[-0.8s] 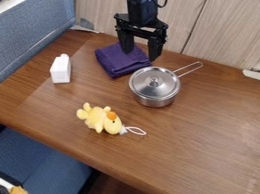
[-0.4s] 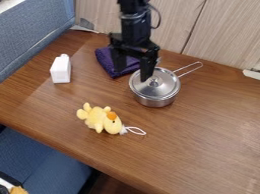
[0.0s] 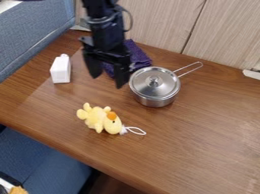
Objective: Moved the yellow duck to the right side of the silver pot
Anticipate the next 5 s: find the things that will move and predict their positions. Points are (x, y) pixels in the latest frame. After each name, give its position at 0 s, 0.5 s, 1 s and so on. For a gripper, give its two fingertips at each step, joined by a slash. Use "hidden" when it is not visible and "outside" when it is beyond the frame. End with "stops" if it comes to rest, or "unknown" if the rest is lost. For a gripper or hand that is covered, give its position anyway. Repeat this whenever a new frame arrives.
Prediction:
yellow plush duck: (102, 120) (105, 121) (107, 122) (106, 122) (106, 123) (120, 110) (157, 95) (193, 87) (204, 86) (204, 88) (206, 92)
black robot gripper: (95, 78)/(119, 88) (93, 97)/(114, 108) (93, 109)/(110, 120) (96, 111)/(108, 119) (99, 113)/(106, 119) (114, 99)/(121, 105) (151, 84)/(158, 89) (187, 77)/(195, 81) (198, 78)/(205, 81) (197, 81)/(205, 85) (190, 83)/(207, 90)

